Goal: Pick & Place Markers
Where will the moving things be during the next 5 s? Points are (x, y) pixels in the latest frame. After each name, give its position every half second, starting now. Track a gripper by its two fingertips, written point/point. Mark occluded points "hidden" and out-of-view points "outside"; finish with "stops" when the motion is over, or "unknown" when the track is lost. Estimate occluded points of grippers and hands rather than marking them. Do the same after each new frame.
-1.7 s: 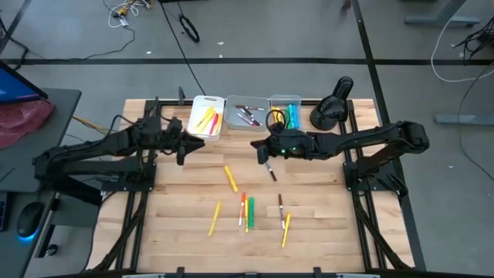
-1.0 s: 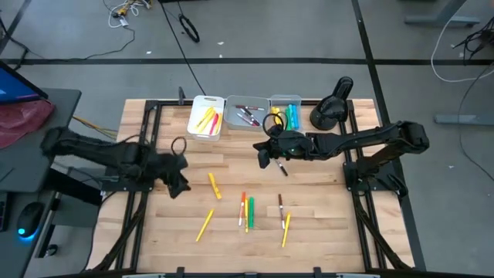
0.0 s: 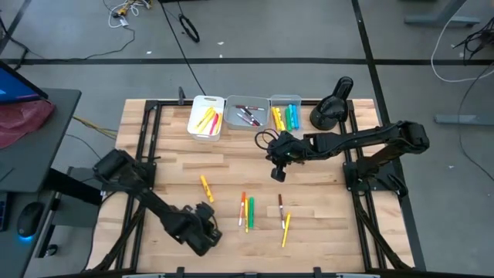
thin yellow marker: hidden hidden (196, 218) (197, 215) (203, 195) (209, 175) (211, 152) (201, 121) (204, 121) stops
robot's left gripper: (209, 222)/(213, 225) (205, 223)/(211, 226) (195, 219)/(205, 225) (192, 217)/(201, 224) (194, 217)/(195, 218) (202, 211)/(203, 211) (212, 149)/(213, 149) (206, 114)/(207, 115) (207, 123)/(208, 123) (206, 124)/(211, 125) (212, 109)/(218, 111)
robot's right gripper: (266, 159)/(267, 158) (266, 158)/(267, 158) (266, 158)/(266, 158) (267, 159)/(268, 158) (268, 159)/(268, 158) (276, 156)/(277, 155) (288, 152)/(288, 151) (279, 138)/(279, 138) (277, 128)/(277, 127) (277, 126)/(278, 126) (282, 142)/(282, 141)

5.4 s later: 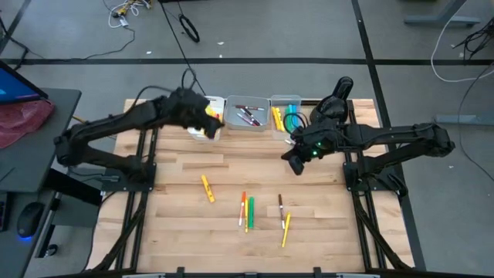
thin yellow marker: (286, 230) (286, 230) (286, 230) (286, 230) (294, 228) (305, 226) (339, 222) stops
brown-capped grey marker: (281, 211) (281, 211) (281, 211) (281, 211) (284, 210) (289, 209) (280, 192) (264, 153) (249, 115) stops
robot's left gripper: (220, 121)/(224, 125) (207, 140)/(210, 143) (194, 143)/(197, 147) (196, 149)/(198, 154) (195, 150)/(197, 155) (195, 151)/(198, 156) (195, 151)/(198, 155) (196, 150)/(198, 154) (195, 143)/(198, 146) (193, 138)/(196, 140) (192, 138)/(196, 140)
robot's right gripper: (282, 157)/(282, 157) (274, 172)/(278, 165) (268, 168)/(276, 161) (279, 188)/(288, 181) (275, 204)/(285, 199) (282, 198)/(284, 197) (276, 183)/(277, 182) (252, 133)/(253, 132) (237, 104)/(237, 103) (244, 111)/(245, 110) (247, 114)/(251, 108)

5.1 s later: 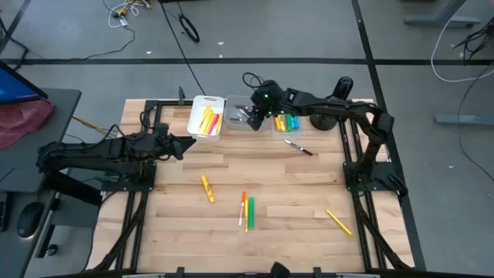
thin yellow marker: (339, 222) (339, 222) (339, 222) (338, 223) (336, 224) (307, 206) (256, 157) (244, 122) (244, 122) (243, 121) (211, 108)
robot's left gripper: (192, 138)/(196, 140) (192, 137)/(196, 141) (193, 138)/(196, 142) (193, 138)/(196, 142) (194, 140)/(197, 144) (196, 146)/(199, 151) (214, 147)/(216, 154) (228, 135)/(231, 144) (242, 128)/(246, 141) (244, 132)/(245, 134) (214, 116)/(215, 117)
robot's right gripper: (248, 114)/(252, 108) (274, 149)/(277, 144) (324, 207)/(328, 200) (336, 222)/(344, 215) (337, 225)/(339, 223) (310, 214)/(310, 214) (246, 145)/(246, 145) (242, 124)/(243, 123) (243, 124)/(243, 123) (242, 124)/(243, 123) (247, 119)/(250, 116)

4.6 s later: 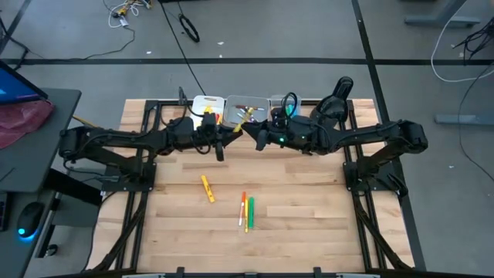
thin yellow marker: (243, 121) (203, 104) (200, 113) (199, 117) stops
black-capped grey marker: (298, 148) (298, 148) (298, 148) (298, 148) (298, 148) (298, 148) (298, 148) (298, 148) (288, 156) (260, 141) (245, 108)
robot's left gripper: (242, 131)/(243, 132) (203, 114)/(205, 114) (192, 121)/(193, 122) (193, 121)/(196, 122) (199, 119)/(206, 121) (210, 105)/(216, 109) (225, 113)/(229, 120) (230, 111)/(235, 119) (212, 107)/(216, 115) (201, 107)/(206, 116) (200, 110)/(205, 118)
robot's right gripper: (242, 124)/(244, 122) (247, 119)/(250, 116) (245, 122)/(249, 119) (245, 128)/(248, 125) (248, 137)/(252, 133) (300, 156)/(306, 152) (301, 152)/(309, 147) (306, 156)/(309, 154) (292, 172)/(292, 172) (268, 153)/(268, 153) (255, 119)/(255, 118)

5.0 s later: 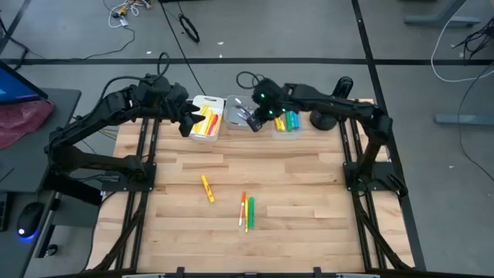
black-capped grey marker: (245, 108) (246, 108) (247, 109) (247, 113) (248, 114) stops
robot's left gripper: (200, 110)/(205, 118) (200, 109)/(206, 118) (200, 109)/(206, 118) (201, 109)/(206, 117) (203, 106)/(208, 115) (202, 106)/(208, 115) (202, 109)/(207, 116) (193, 131)/(200, 139) (194, 176)/(204, 178) (197, 194)/(210, 193) (198, 193)/(212, 191)
robot's right gripper: (255, 119)/(255, 118) (255, 116)/(256, 116) (257, 116)/(258, 115) (254, 121)/(255, 120) (254, 119)/(256, 118) (250, 118)/(254, 115) (251, 114)/(256, 109) (277, 128)/(280, 123) (298, 161)/(300, 158) (303, 178)/(304, 174) (299, 179)/(301, 176)

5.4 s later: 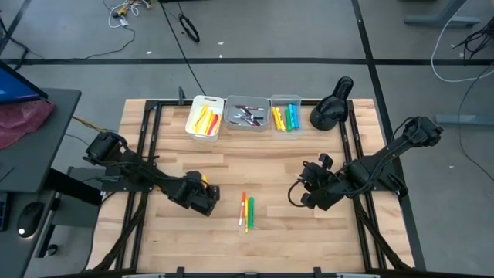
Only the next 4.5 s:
thick yellow marker: (208, 188) (206, 188) (205, 187) (211, 189) (230, 178) (253, 162) (267, 156) (268, 157) (272, 154) (283, 141)
robot's left gripper: (199, 192)/(213, 191) (201, 189)/(210, 189) (205, 190)/(208, 190) (209, 193)/(211, 194) (227, 185)/(229, 186) (255, 160)/(257, 163) (266, 156)/(267, 159) (267, 157)/(268, 160) (266, 160)/(269, 166) (258, 161)/(263, 171)
robot's right gripper: (298, 180)/(300, 176) (296, 175)/(297, 172) (295, 176)/(296, 172) (300, 173)/(301, 170) (302, 172)/(304, 168) (302, 168)/(303, 160) (273, 156)/(274, 144) (266, 152)/(267, 146) (268, 151)/(268, 148) (280, 134)/(281, 132)

